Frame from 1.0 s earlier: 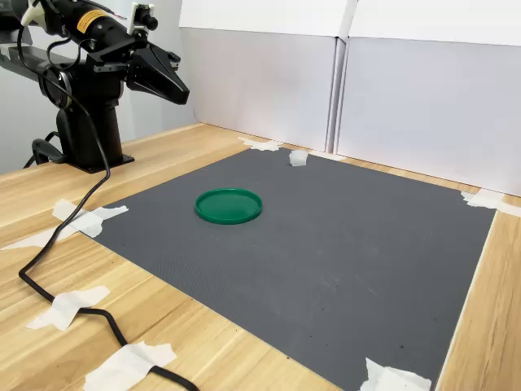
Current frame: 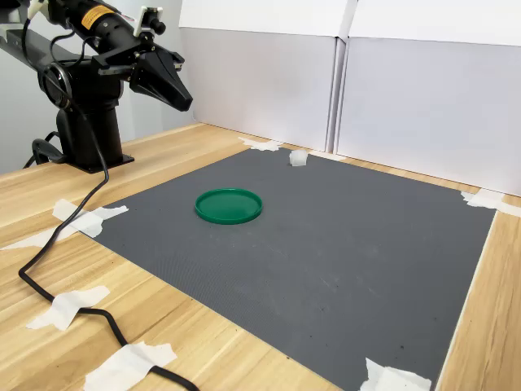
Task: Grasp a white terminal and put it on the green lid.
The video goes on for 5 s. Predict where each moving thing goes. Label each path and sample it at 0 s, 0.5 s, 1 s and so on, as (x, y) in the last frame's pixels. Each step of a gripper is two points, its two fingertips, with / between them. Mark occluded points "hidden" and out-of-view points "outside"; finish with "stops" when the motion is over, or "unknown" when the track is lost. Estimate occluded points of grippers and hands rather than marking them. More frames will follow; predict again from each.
white terminal: (298, 158) (298, 158) (298, 158) (298, 158) (298, 158) (298, 158) (298, 158) (298, 158) (298, 159) (289, 151) (274, 137)
gripper: (187, 106)/(187, 106) (223, 85)/(223, 85) (252, 89)/(253, 89) (265, 90)/(284, 93) (269, 93)/(290, 98) (291, 111)/(313, 117) (296, 142)/(314, 152) (293, 153)/(310, 164) (298, 158)/(303, 161) (296, 148)/(298, 150) (274, 138)/(276, 139)

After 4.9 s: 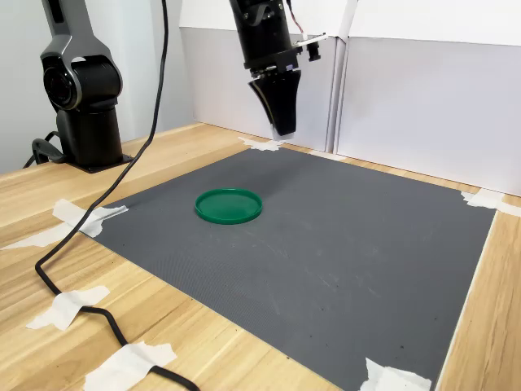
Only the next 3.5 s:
white terminal: (282, 130) (242, 163) (234, 181) (226, 191) stops
gripper: (283, 133)/(285, 134) (244, 163)/(246, 165) (236, 185)/(237, 187) (223, 191)/(227, 198) (242, 156)/(248, 162) (252, 43)/(251, 43) (202, 7)/(202, 7) (168, 38)/(168, 38)

